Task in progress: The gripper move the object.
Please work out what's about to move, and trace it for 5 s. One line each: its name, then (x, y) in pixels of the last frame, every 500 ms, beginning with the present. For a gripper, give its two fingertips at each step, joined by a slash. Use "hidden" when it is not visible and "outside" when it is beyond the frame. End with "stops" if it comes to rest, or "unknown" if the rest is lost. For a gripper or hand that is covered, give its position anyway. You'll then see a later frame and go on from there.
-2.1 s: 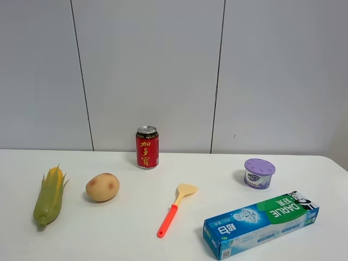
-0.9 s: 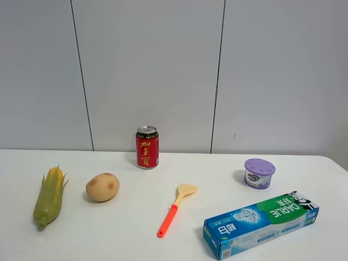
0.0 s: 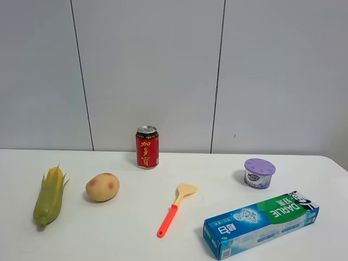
corn cob with green husk: (50, 197) (50, 197) (50, 197) (50, 197) (50, 197) (50, 197) (50, 197) (49, 197) (45, 182) (57, 144) (103, 157)
black robot gripper: outside outside (19, 181)/(71, 172) (19, 186)/(69, 180) (23, 199)/(72, 193) (25, 208)/(75, 201) (26, 211)/(75, 203) (29, 208)/(71, 202) (31, 186)/(60, 186) (41, 146)/(75, 149) (87, 157)/(120, 163)

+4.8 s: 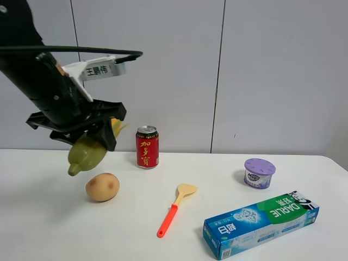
corn cob with green husk: (95, 145) (122, 183) (130, 192) (134, 201) stops
black robot gripper: (78, 146)/(113, 151) (108, 182)/(137, 189) (116, 194)/(143, 202) (121, 205)/(146, 213) (120, 205)/(150, 213) (108, 191)/(151, 199) (84, 149)/(128, 154) (60, 107)/(105, 110) (0, 69)/(45, 71) outside outside

